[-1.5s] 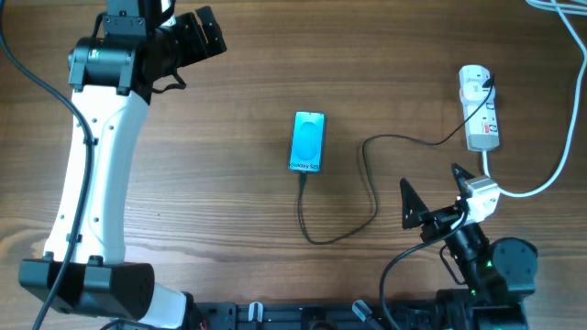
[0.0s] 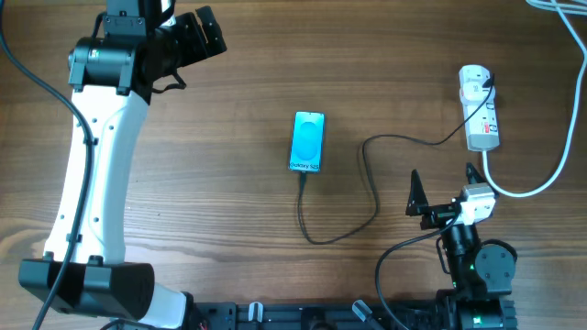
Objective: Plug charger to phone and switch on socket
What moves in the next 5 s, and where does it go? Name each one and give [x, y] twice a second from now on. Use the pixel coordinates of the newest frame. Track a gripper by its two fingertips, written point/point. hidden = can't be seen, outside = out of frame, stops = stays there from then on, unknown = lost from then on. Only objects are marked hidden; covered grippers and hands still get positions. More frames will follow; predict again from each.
robot's left gripper: [171, 48]/[219, 31] [171, 48]/[219, 31] [171, 49]/[219, 32] [156, 121]/[206, 103] [167, 167]/[216, 167] [186, 186]/[232, 197] [188, 170]/[234, 185] [174, 174]/[220, 179] [153, 175]/[203, 175] stops

